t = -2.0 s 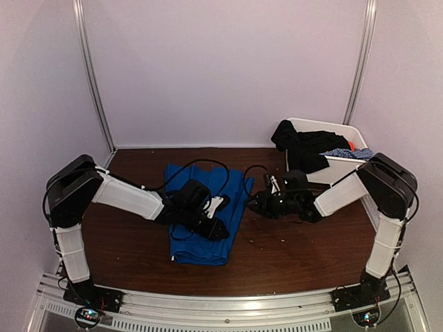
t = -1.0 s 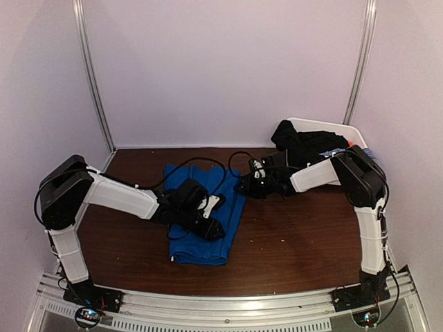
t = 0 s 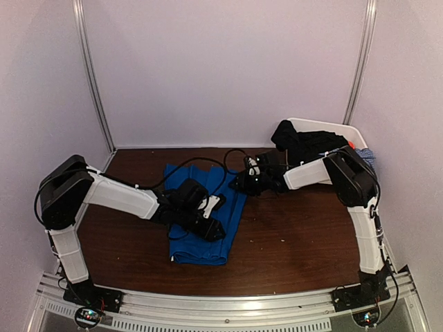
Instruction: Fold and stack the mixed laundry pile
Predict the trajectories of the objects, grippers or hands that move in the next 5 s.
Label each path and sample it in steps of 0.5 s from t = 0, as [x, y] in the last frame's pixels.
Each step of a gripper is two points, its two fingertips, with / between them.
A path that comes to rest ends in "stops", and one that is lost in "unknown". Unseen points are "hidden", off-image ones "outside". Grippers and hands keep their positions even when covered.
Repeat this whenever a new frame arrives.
blue pleated garment: [204, 211] [204, 211] [204, 209] [205, 209] [205, 209] [204, 209] [203, 210] [207, 224] [213, 236] [215, 242] [216, 242]
robot's left gripper: [215, 232]/[224, 236] [216, 232]/[224, 236] [214, 229]/[224, 234] [190, 219]/[200, 239] [193, 243]/[194, 264] [205, 245]/[203, 262] [203, 247]/[203, 247] [205, 260]/[205, 260] [211, 267]/[211, 267] [212, 229]/[212, 230] [217, 206]/[215, 215]
robot's right gripper: [230, 185]/[236, 188] [233, 181]/[233, 181] [247, 184]/[247, 184] [243, 187]/[247, 187] [232, 165]/[238, 165] [215, 206]/[217, 206] [214, 208]/[216, 208] [215, 182]/[220, 182] [214, 195]/[219, 194] [208, 218]/[210, 217] [208, 215]/[211, 215]

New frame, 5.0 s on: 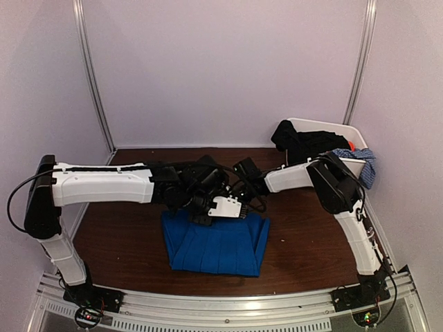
blue pleated garment: [216, 242] [216, 242] [216, 242] [216, 239] [215, 237] [211, 233] [192, 204] [177, 175] [165, 164] stops
robot's left gripper: [217, 204]/[215, 215] [186, 184]/[194, 199] [199, 223]/[206, 228] [193, 220]/[201, 221] [195, 197]/[210, 204] [205, 233]/[224, 238] [179, 199]/[196, 201] [166, 170]/[179, 172] [152, 158]/[166, 161] [125, 105]/[148, 109] [124, 154]/[147, 155]
robot's right gripper: [209, 214]/[212, 213] [234, 161]/[241, 161] [220, 212]/[224, 211] [218, 212]/[223, 211] [236, 168]/[243, 167] [268, 177]/[277, 177] [271, 176]/[280, 176] [273, 176]/[281, 177] [272, 176]/[280, 177] [272, 149]/[286, 148] [297, 122]/[320, 120]

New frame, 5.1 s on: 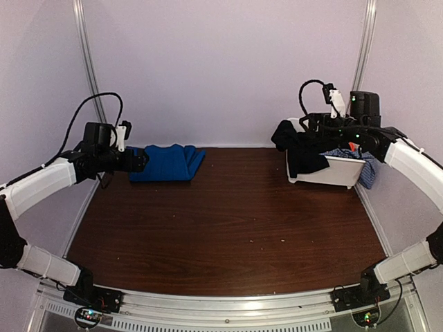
black T-shirt: [306, 146] [306, 146] [306, 146] [307, 145] [279, 132] [238, 119] [211, 187] [227, 239] [227, 238] [221, 232] [221, 232]
robot's left gripper: [127, 157]/[149, 158] [142, 165]/[164, 169] [143, 167]/[165, 171] [143, 167]/[165, 170] [143, 166]/[165, 169] [138, 163]/[161, 163] [131, 160]/[155, 158] [159, 203]/[181, 209] [162, 225]/[178, 228] [157, 211]/[162, 211] [150, 199]/[163, 199]
robot's right gripper: [300, 121]/[324, 120] [325, 131]/[348, 132] [321, 134]/[340, 134] [326, 130]/[327, 130] [309, 58]/[309, 58] [242, 17]/[243, 17] [261, 47]/[261, 47] [292, 166]/[313, 165] [282, 192]/[300, 190] [308, 173]/[327, 175] [311, 162]/[329, 163]

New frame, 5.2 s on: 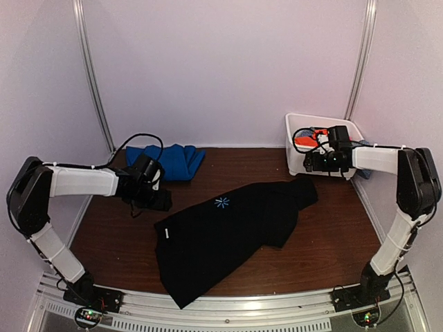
black T-shirt: [221, 232] [214, 223] [205, 216] [202, 215] [201, 213] [214, 207] [226, 205] [232, 203] [243, 198] [238, 217] [235, 225]
robot's left gripper: [155, 204]/[171, 205] [162, 216]/[164, 217] [141, 197]/[153, 195] [131, 228]/[149, 223] [137, 250]/[150, 246] [136, 214]/[138, 214] [151, 254]/[169, 254] [181, 248]/[181, 248] [151, 178]/[151, 178] [129, 194]/[144, 187] [146, 203]/[156, 199]
robot's right gripper: [304, 163]/[322, 164] [280, 194]/[297, 190] [262, 223]/[277, 215] [228, 238]/[245, 223] [250, 212]/[250, 212] [289, 153]/[289, 153] [284, 150]/[284, 150] [291, 142]/[291, 142] [337, 113]/[337, 113] [300, 175]/[301, 175] [299, 177]/[299, 177]

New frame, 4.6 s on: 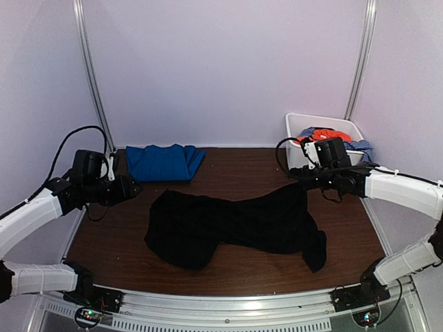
black T-shirt: [235, 225] [235, 225] [236, 223] [235, 215] [208, 140] [192, 162] [199, 191] [192, 221] stops
robot's left gripper: [129, 194]/[144, 188] [154, 199]/[164, 196] [166, 208]/[176, 205] [165, 166]/[165, 166] [100, 72]/[100, 72] [35, 63]/[35, 63] [96, 85]/[96, 85] [120, 161]/[135, 147] [125, 169]/[144, 158] [129, 215]/[149, 204] [126, 218]/[148, 208]
robot's right gripper: [301, 175]/[301, 175] [300, 174]/[300, 174] [302, 170]/[303, 170] [305, 152]/[305, 152] [341, 63]/[342, 63] [351, 55]/[351, 55] [300, 74]/[301, 74] [260, 150]/[284, 144] [259, 168]/[279, 162] [263, 215]/[278, 210] [273, 224]/[288, 221]

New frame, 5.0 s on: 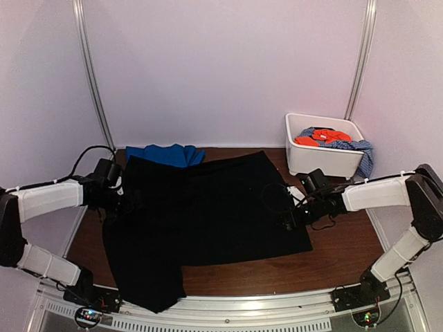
black T-shirt: [193, 220] [193, 220] [193, 220] [193, 220] [193, 220] [193, 220] [193, 220] [193, 220] [193, 219] [192, 214] [191, 211]
robot's left gripper: [125, 216]/[147, 207] [121, 243]/[142, 233] [108, 253]/[129, 240] [107, 258]/[127, 243] [106, 260]/[127, 245] [107, 260]/[127, 245] [110, 274]/[129, 263] [115, 277]/[126, 271] [121, 266]/[121, 266] [110, 242]/[110, 242] [110, 235]/[110, 235]
robot's right gripper: [275, 225]/[290, 221] [297, 233]/[311, 232] [305, 245]/[313, 246] [304, 247]/[309, 248] [308, 249]/[317, 250] [303, 247]/[311, 248] [305, 246]/[305, 246] [305, 246]/[305, 246] [305, 238]/[305, 238] [312, 226]/[312, 226] [313, 214]/[314, 214]

